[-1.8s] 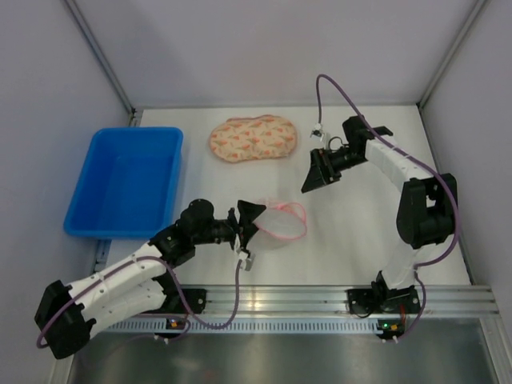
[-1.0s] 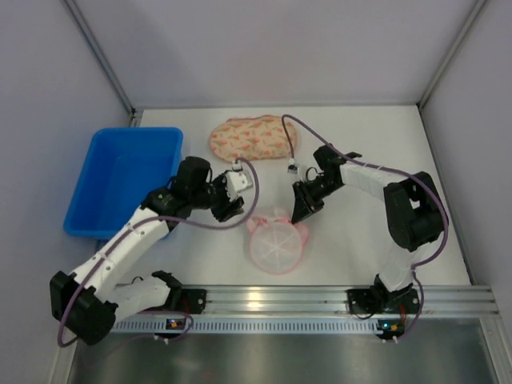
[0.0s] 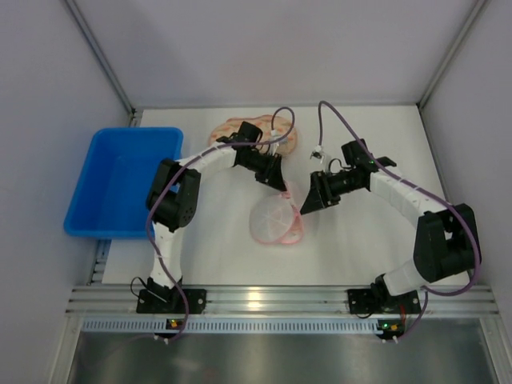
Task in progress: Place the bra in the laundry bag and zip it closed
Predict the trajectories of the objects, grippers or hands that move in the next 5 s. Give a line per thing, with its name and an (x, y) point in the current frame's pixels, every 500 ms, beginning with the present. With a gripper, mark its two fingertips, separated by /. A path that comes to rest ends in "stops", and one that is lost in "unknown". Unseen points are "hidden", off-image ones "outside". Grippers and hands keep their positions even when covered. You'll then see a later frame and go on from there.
white mesh laundry bag with pink trim: (278, 216) (279, 215) (280, 213) (282, 212) (286, 212) (290, 212) (291, 209) (290, 207) (295, 206) (313, 191) (321, 185)
robot's left gripper: (284, 191)/(286, 191) (254, 176)/(263, 176) (246, 210)/(256, 205) (268, 212)/(270, 210) (271, 203)/(271, 202) (282, 207)/(282, 207) (289, 194)/(289, 194) (291, 189)/(291, 189) (258, 155)/(265, 157) (233, 156)/(249, 166) (287, 199)/(298, 216)
robot's right gripper: (301, 212)/(308, 210) (303, 201)/(311, 200) (298, 202)/(309, 204) (296, 203)/(307, 205) (301, 205)/(310, 206) (299, 200)/(310, 203) (301, 201)/(307, 203) (304, 203)/(305, 203) (300, 207)/(300, 208) (321, 180)/(321, 180) (336, 178)/(336, 178)

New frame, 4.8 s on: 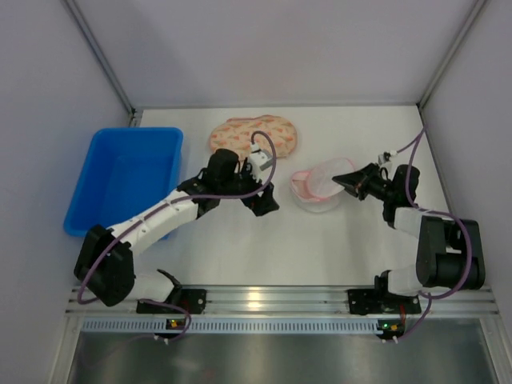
white mesh laundry bag with pink trim: (322, 186) (321, 183) (321, 180) (319, 178) (316, 176) (315, 176) (314, 176) (313, 173) stops
robot's left gripper: (264, 188)/(277, 205) (311, 203)/(322, 213) (311, 195)/(319, 199) (305, 199)/(316, 202) (309, 191)/(318, 194) (311, 193)/(318, 194) (315, 194)/(315, 194) (295, 209)/(295, 209) (304, 194)/(315, 196) (309, 189)/(319, 191) (301, 190)/(313, 191)
robot's right gripper: (334, 178)/(334, 178) (330, 179)/(330, 179) (324, 173)/(324, 173) (323, 173)/(323, 173) (323, 173)/(323, 173) (322, 173)/(322, 173) (321, 174)/(321, 174) stops

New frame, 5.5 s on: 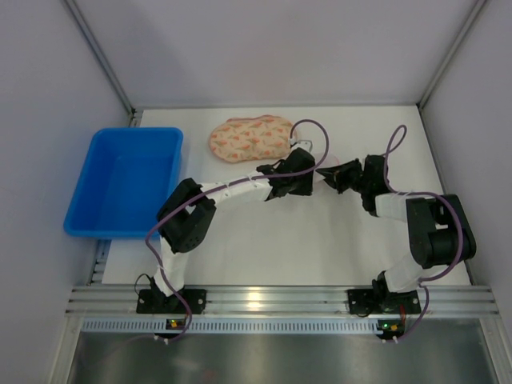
robot's left gripper: (303, 187)/(311, 188) (304, 189)/(312, 190) (300, 191)/(313, 192) (308, 182)/(322, 183) (314, 181)/(322, 182) (314, 184)/(316, 184) (291, 189)/(292, 189) (313, 188)/(323, 190) (310, 184)/(322, 186) (313, 186)/(313, 186) (297, 191)/(297, 191)
robot's right gripper: (317, 171)/(317, 171) (315, 171)/(315, 172) (314, 171)/(314, 171) (324, 168)/(324, 168) (327, 167)/(327, 167) (327, 168)/(327, 169) (325, 162)/(325, 162) (321, 170)/(321, 170) stops

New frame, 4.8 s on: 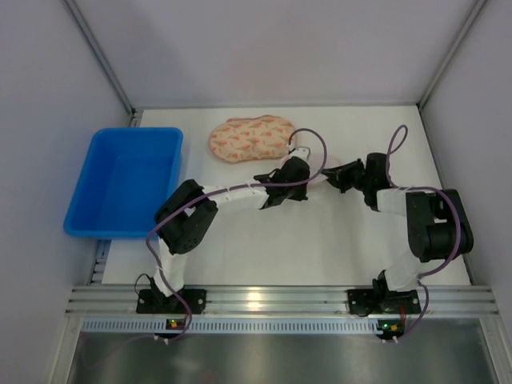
white mesh laundry bag with pink trim: (312, 170) (310, 171) (313, 174) (313, 175) (309, 172) (313, 171) (311, 175) (308, 171) (308, 174) (305, 177) (302, 179)
robot's left gripper: (305, 191)/(305, 191) (301, 196)/(301, 196) (317, 193)/(317, 193) (306, 199)/(306, 199) (299, 196)/(299, 196) (316, 193)/(316, 193) (303, 200)/(303, 200) (300, 195)/(300, 195) (316, 196)/(316, 196) (298, 195)/(298, 195) (310, 187)/(310, 187)
robot's right gripper: (320, 172)/(320, 172) (316, 158)/(321, 175) (318, 179)/(324, 190) (319, 182)/(319, 182) (317, 160)/(327, 172) (315, 181)/(321, 190) (318, 177)/(318, 177) (317, 161)/(325, 170) (316, 179)/(320, 183) (317, 167)/(317, 167) (319, 158)/(326, 166)

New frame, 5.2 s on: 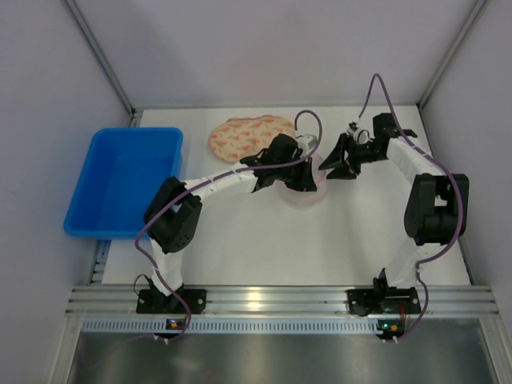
white mesh laundry bag with pink trim: (302, 180) (301, 181) (299, 178) (301, 179) (302, 179) (305, 178) (306, 178) (306, 175) (311, 168) (321, 150) (331, 128)
robot's left gripper: (316, 189)/(316, 189) (312, 195)/(312, 195) (291, 197)/(291, 197) (310, 181)/(310, 181) (307, 191)/(307, 191) (298, 191)/(298, 191) (307, 178)/(307, 178) (311, 182)/(311, 182) (295, 184)/(296, 184) (271, 173)/(290, 179) (248, 157)/(269, 159)
robot's right gripper: (319, 169)/(326, 177) (314, 181)/(314, 181) (311, 156)/(317, 163) (315, 166)/(321, 174) (311, 178)/(311, 178) (321, 170)/(321, 170) (319, 164)/(324, 172) (312, 174)/(313, 176) (317, 175)/(317, 175) (346, 157)/(346, 157) (335, 147)/(335, 148)

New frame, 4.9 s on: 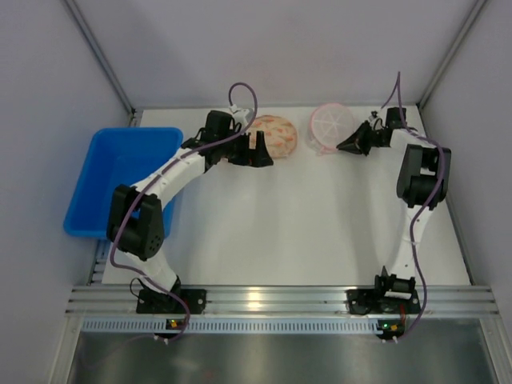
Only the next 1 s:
robot's left gripper: (252, 160)/(272, 162) (225, 152)/(247, 155) (211, 179)/(233, 186)
robot's right gripper: (337, 148)/(337, 149) (338, 130)/(348, 143) (338, 179)/(356, 179)

